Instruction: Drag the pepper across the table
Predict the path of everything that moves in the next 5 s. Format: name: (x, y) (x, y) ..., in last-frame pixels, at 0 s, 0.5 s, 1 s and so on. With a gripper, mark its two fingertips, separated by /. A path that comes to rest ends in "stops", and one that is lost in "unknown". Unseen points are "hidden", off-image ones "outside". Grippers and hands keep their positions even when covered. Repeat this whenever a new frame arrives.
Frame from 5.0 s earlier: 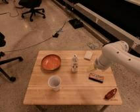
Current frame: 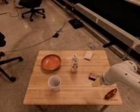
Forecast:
robot's right gripper: (104, 81)/(91, 85) (104, 82)/(92, 87) (104, 83)/(92, 88) (103, 83)/(91, 89) (103, 83)/(91, 91) (102, 83)/(91, 92) (101, 84)/(91, 93) (101, 83)/(91, 93) (100, 83)/(91, 93) (100, 83)/(91, 93) (102, 83)/(94, 95)

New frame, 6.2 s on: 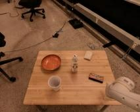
robot's right gripper: (107, 84)/(107, 99) (107, 84)/(109, 99) (107, 84)/(109, 98) (107, 84)/(109, 98) (107, 85)/(109, 98) (107, 85)/(110, 99) (107, 86)/(110, 100) (107, 90)/(109, 96) (108, 92)/(108, 93) (103, 90)/(103, 91) (97, 86)/(97, 88)

